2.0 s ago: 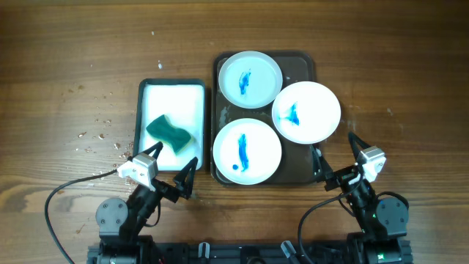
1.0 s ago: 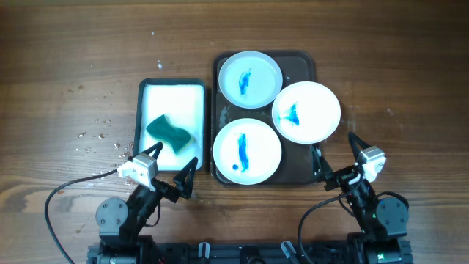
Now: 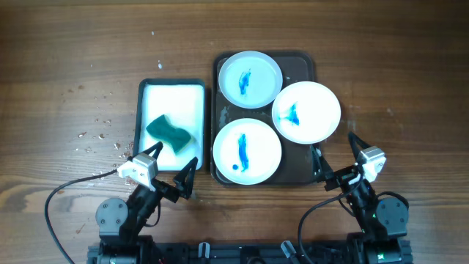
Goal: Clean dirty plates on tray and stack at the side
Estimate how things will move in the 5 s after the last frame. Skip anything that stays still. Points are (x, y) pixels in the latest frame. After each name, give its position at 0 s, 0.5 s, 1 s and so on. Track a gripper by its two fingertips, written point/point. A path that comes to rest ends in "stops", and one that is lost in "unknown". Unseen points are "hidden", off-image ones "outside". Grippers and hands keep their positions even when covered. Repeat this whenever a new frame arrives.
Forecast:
green and yellow sponge: (169, 134) (169, 134) (169, 134) (169, 134) (171, 136) (177, 146) (190, 141) (237, 145) (235, 150) (240, 152) (254, 135)
white plate: (247, 151) (247, 151) (247, 151) (247, 151) (254, 150) (254, 150) (254, 150) (253, 151) (250, 152) (251, 149) (255, 143)
white plate: (306, 112) (306, 112) (306, 112) (306, 112) (309, 110) (309, 110) (309, 110) (307, 111) (306, 110) (311, 103) (311, 103)
robot's left gripper: (162, 144)/(194, 158) (165, 143)/(196, 159) (164, 143)/(194, 146) (154, 156)/(186, 142) (152, 150)/(175, 134) (165, 147)/(182, 136) (184, 145)/(184, 145) (257, 155)/(257, 155) (245, 152)/(245, 152) (225, 158)/(226, 158) (270, 147)/(270, 147)
robot's right gripper: (313, 145)/(348, 133) (299, 159)/(321, 143) (308, 151)/(339, 142) (269, 174)/(283, 173) (287, 153)/(287, 153) stops

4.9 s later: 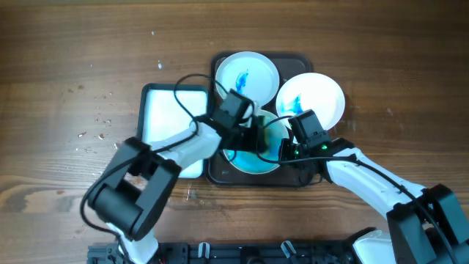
green and yellow sponge: (255, 136) (248, 135) (270, 150) (222, 157) (158, 161) (155, 159) stops
white plate: (255, 142) (254, 144) (256, 152) (249, 153) (218, 133) (193, 124) (183, 122) (201, 122) (297, 117) (394, 113) (377, 118)
white plate: (311, 103) (311, 103) (311, 103) (311, 103) (311, 106) (311, 106) (311, 106) (311, 106) (311, 106) (311, 106) (308, 113)
robot's left gripper: (260, 142)/(260, 142) (220, 149)/(220, 149) (276, 159)/(277, 159) (224, 160)/(224, 160) (150, 162)/(165, 153) (105, 165)/(144, 147) stops
robot's right gripper: (284, 155)/(285, 155) (280, 155)/(281, 156) (285, 156)/(286, 156) (282, 158)/(282, 158) (254, 120)/(254, 119) (205, 107)/(205, 107) (204, 109)/(204, 109) (204, 109)/(204, 109) (246, 116)/(247, 116) (428, 132)/(428, 133) (372, 148)/(380, 154)

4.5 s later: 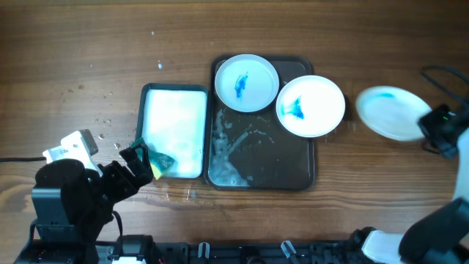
green and yellow sponge: (153, 158) (153, 158) (153, 158) (153, 158) (153, 158) (155, 158) (164, 157) (169, 157) (173, 156) (205, 141) (239, 166)
white plate: (394, 113) (377, 118) (361, 124) (354, 126) stops
white plate: (311, 106) (308, 113) (305, 119) (273, 142) (252, 154) stops
robot's left gripper: (105, 165)/(143, 147) (105, 165)/(143, 147) (105, 165)/(143, 147) (105, 165)/(143, 147) (158, 159)/(180, 150) (168, 159)/(190, 152) (163, 165)/(163, 165) (175, 156)/(180, 154) (158, 162)/(177, 153) (204, 143)/(204, 143) (242, 170)/(243, 170)
robot's right gripper: (428, 132)/(428, 133) (372, 148)/(380, 154) (328, 118)/(340, 121) (308, 142)/(308, 143) (288, 133)/(300, 131) (291, 142)/(304, 141) (292, 143)/(304, 142) (292, 143)/(304, 142) (291, 143)/(304, 142) (290, 150)/(304, 152) (285, 154)/(298, 155)

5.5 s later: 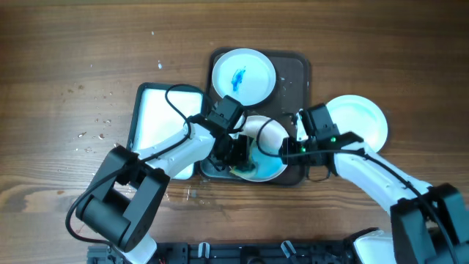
green and yellow sponge: (243, 158) (242, 152) (232, 149) (193, 156) (160, 162) (155, 163) (152, 164) stops
white plate: (256, 148) (253, 148) (252, 149) (256, 157) (248, 158) (196, 135) (165, 118) (173, 117) (210, 128) (338, 118) (356, 123)
robot's left gripper: (245, 161)/(245, 161) (264, 163)/(264, 163) (268, 153)/(268, 153) (227, 164)/(228, 164) (152, 166)/(160, 161) (114, 162)/(145, 147) (98, 189)/(140, 167) stops
robot's right gripper: (280, 152)/(294, 153) (285, 151)/(285, 151) (282, 152)/(283, 152) (283, 153)/(283, 154) (293, 157)/(293, 157) (198, 100)/(198, 100) (181, 107)/(181, 107) (182, 106)/(182, 106) (247, 92)/(247, 91) (396, 106)/(396, 107) (326, 85)/(341, 85)

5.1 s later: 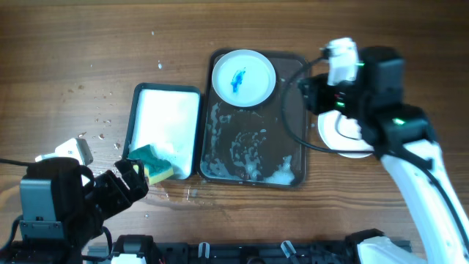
green and yellow sponge: (151, 164) (151, 164) (151, 164) (151, 164) (153, 166) (160, 145) (177, 151) (184, 133) (240, 154) (257, 147) (248, 148)
pale blue plate: (243, 78) (243, 78) (274, 120) (254, 150) stops
robot's left gripper: (98, 187)/(140, 165) (98, 186)/(140, 165) (98, 186)/(140, 164) (97, 176)/(139, 154) (148, 173)/(172, 160) (162, 151)/(162, 151) (163, 157)/(184, 150) (177, 136)/(177, 136) (238, 154)/(238, 154) (256, 144)/(256, 144) (235, 150)/(236, 150)
robot's right gripper: (300, 82)/(317, 78) (269, 88)/(277, 88) (313, 115)/(313, 115) (283, 151)/(290, 151) (289, 136)/(297, 135) (289, 140)/(297, 139) (288, 140)/(297, 139) (290, 139)/(298, 138) (287, 149)/(293, 149) (283, 145)/(283, 145) (282, 145)/(282, 145)

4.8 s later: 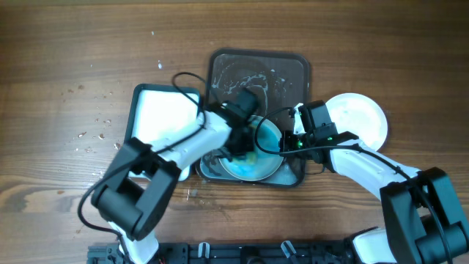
green and yellow sponge: (244, 150) (254, 146) (264, 142) (205, 155) (144, 185) (149, 213) stops
pale blue plate: (251, 148) (253, 146) (254, 144) (253, 145) (250, 147) (246, 150) (246, 150) (251, 150) (254, 150) (251, 138) (242, 110)
robot's left gripper: (241, 152)/(241, 152) (273, 153)/(273, 153) (235, 158)/(235, 158) (242, 165)/(242, 165) (128, 196)/(129, 195) (116, 197)/(146, 172) stops
robot's right gripper: (282, 145)/(282, 145) (285, 143)/(285, 143) (280, 146)/(280, 146) (283, 145)/(283, 145) (287, 143)/(287, 143) (281, 150)/(310, 145) (279, 145)/(307, 137) (267, 158)/(285, 155) (282, 150)/(289, 149) (285, 148)/(286, 148) (260, 96)/(260, 96)

